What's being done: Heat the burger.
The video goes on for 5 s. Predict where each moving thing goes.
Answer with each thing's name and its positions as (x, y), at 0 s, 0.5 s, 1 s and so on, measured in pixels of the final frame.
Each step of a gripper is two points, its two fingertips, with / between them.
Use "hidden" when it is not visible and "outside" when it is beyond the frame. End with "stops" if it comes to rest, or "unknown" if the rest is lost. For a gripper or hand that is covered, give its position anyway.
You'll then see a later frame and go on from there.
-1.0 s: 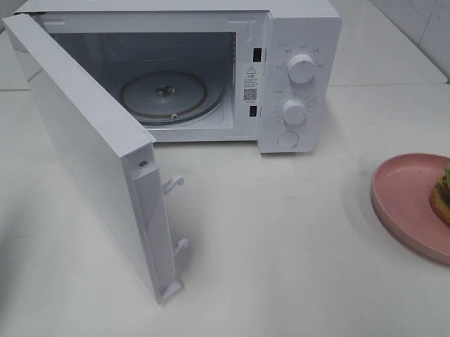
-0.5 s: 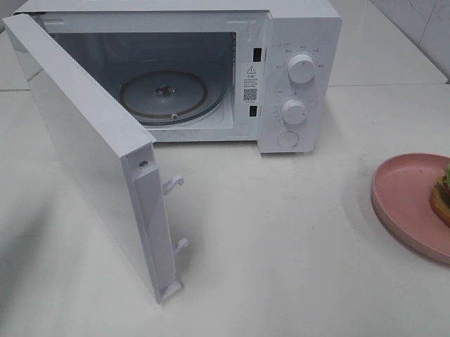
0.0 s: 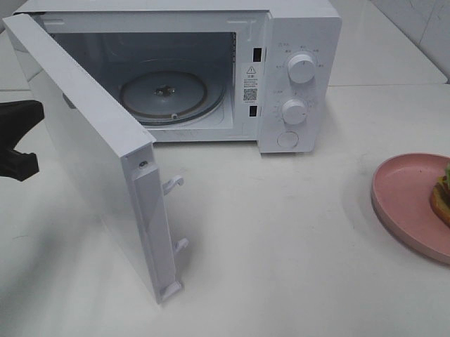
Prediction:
white microwave door: (95, 151) (120, 135) (141, 111) (147, 95) (148, 86) stops
black robot gripper: (41, 110)/(37, 164) (85, 105)/(85, 151) (131, 93)/(143, 130) (180, 78)/(202, 108) (224, 74)/(252, 99) (229, 79)/(258, 102) (233, 108)/(250, 131) (195, 161)/(200, 200) (76, 139)/(85, 194) outside outside

